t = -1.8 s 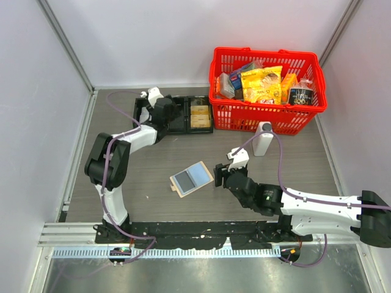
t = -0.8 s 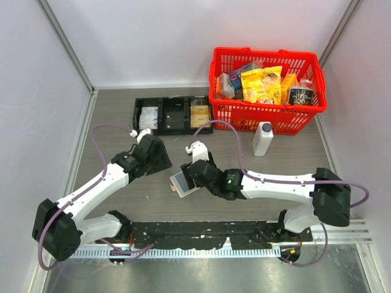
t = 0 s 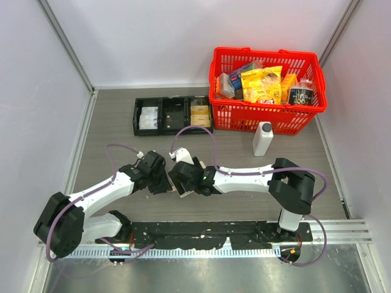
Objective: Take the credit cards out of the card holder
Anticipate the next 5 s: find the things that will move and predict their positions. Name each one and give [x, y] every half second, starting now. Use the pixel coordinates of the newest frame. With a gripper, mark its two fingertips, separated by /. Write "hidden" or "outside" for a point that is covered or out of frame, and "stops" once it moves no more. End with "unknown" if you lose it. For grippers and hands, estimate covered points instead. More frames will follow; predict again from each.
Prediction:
robot's left gripper: [166, 190]/[171, 188] [170, 192]/[170, 192] [170, 192]/[170, 192] [170, 192]/[170, 192] [170, 192]/[170, 192] [170, 192]/[170, 192] [170, 193]/[170, 192] [169, 193]/[170, 192] [169, 193]/[170, 192] [157, 190]/[161, 189] [157, 176]/[172, 170]
robot's right gripper: [180, 185]/[195, 176] [179, 187]/[194, 177] [181, 184]/[196, 174] [180, 182]/[195, 172] [180, 184]/[195, 175] [181, 182]/[196, 173] [184, 179]/[199, 169] [188, 172]/[203, 164] [190, 175]/[205, 166] [197, 171]/[204, 168] [195, 167]/[196, 167]

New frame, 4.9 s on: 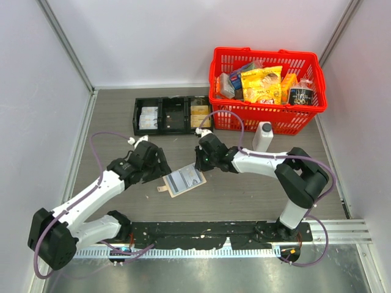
robot's left gripper: [156, 176]/[170, 171] [171, 176]/[184, 169] [181, 177]/[189, 172] [181, 177]/[188, 172] [184, 177]/[190, 172] [187, 176]/[191, 173] [188, 174]/[191, 172] [189, 175]/[189, 175] [187, 175]/[187, 175] [186, 180]/[189, 178] [181, 179]/[184, 178]
robot's right gripper: [196, 167]/[196, 167] [194, 172]/[195, 172] [194, 172]/[194, 172] [195, 172]/[195, 172] [195, 171]/[196, 171] [196, 170]/[197, 170] [196, 170]/[197, 170] [196, 169]/[197, 169] [196, 169]/[196, 169] [200, 168]/[202, 168] [204, 174]/[208, 173]

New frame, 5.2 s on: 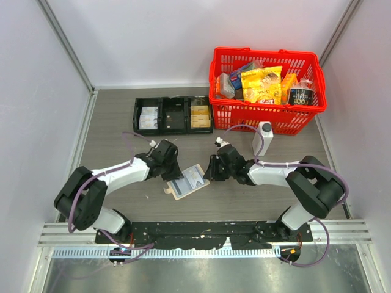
robot's left gripper: [179, 177]/[182, 176] [179, 176]/[185, 173] [180, 181]/[189, 176] [181, 182]/[189, 177] [184, 181]/[189, 178] [187, 183]/[190, 180] [188, 183]/[191, 181] [189, 181]/[191, 180] [191, 182]/[191, 182] [188, 183]/[188, 183] [184, 188]/[184, 188]
robot's right gripper: [204, 177]/[208, 177] [199, 168]/[206, 168] [201, 171]/[205, 171] stops

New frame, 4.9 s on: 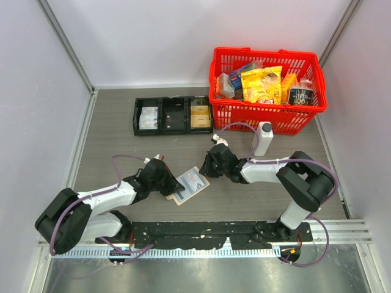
white credit card: [194, 181] [194, 181] [193, 181] [193, 181] [191, 182] [189, 183] [188, 183] [187, 183] [186, 183] [183, 185] [184, 185]
robot's left gripper: [184, 188]/[184, 188] [184, 186]/[184, 186] [181, 176]/[181, 176] [178, 172]/[180, 171] [177, 187]/[181, 185] [182, 187]/[185, 185] [184, 187]/[187, 184] [185, 182]/[187, 180] [188, 179]/[189, 178] [180, 187]/[180, 187] [176, 190]/[176, 190]
robot's right gripper: [200, 172]/[202, 173] [204, 175]/[210, 174] [201, 178]/[205, 177] [199, 177]/[203, 176] [198, 181]/[200, 181] [196, 182]/[197, 182] stops

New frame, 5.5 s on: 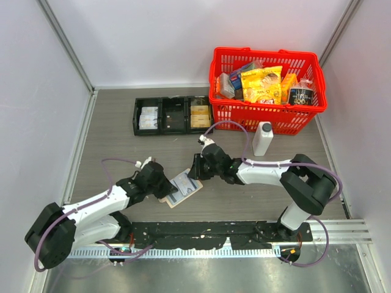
white credit card: [184, 185] [181, 186] [180, 187] [180, 187] [179, 186] [177, 188] [177, 189] [176, 189] [176, 189] [175, 189] [169, 189]
robot's left gripper: [177, 189]/[177, 189] [175, 191]/[178, 189] [174, 190]/[177, 187] [176, 188]/[177, 187] [177, 184]/[177, 184] [172, 192]/[172, 192] [172, 192]/[172, 192] [171, 192]/[171, 192] [170, 192]/[173, 189] [172, 189]/[172, 189] [165, 192]/[165, 192]
robot's right gripper: [188, 176]/[192, 176] [186, 181]/[188, 181] [186, 181]/[187, 181] [186, 181]/[186, 181] [186, 180]/[186, 180] [186, 180]/[186, 180] [188, 183]/[190, 182] [179, 184]/[180, 183] stops

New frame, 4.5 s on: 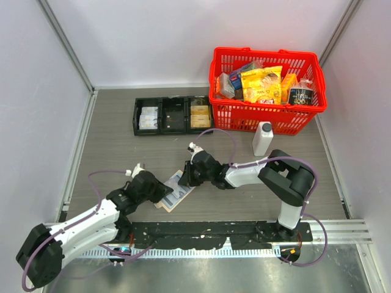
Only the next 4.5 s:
beige card holder: [174, 191] [177, 190] [183, 187] stops
white credit card: [175, 189] [169, 188] [166, 180] [173, 160] [179, 152] [184, 149] [196, 158] [196, 166] [194, 164] [188, 157]
robot's left gripper: [172, 189]/[172, 189] [164, 193]/[164, 193] [162, 182]/[162, 182] [171, 162]/[171, 162] [177, 154]/[177, 154] [175, 156]/[180, 153] [169, 146]/[184, 146] [184, 151]/[189, 157] [187, 157]/[190, 162] [188, 159]/[188, 159]
robot's right gripper: [179, 183]/[180, 183] [181, 182]/[182, 182] [187, 177]/[197, 176] [186, 167]/[195, 167] [184, 159]/[188, 159] [191, 152]/[191, 152] [204, 161]/[204, 161] [204, 167]/[204, 167] [202, 166]/[202, 166] [202, 165]/[202, 164]

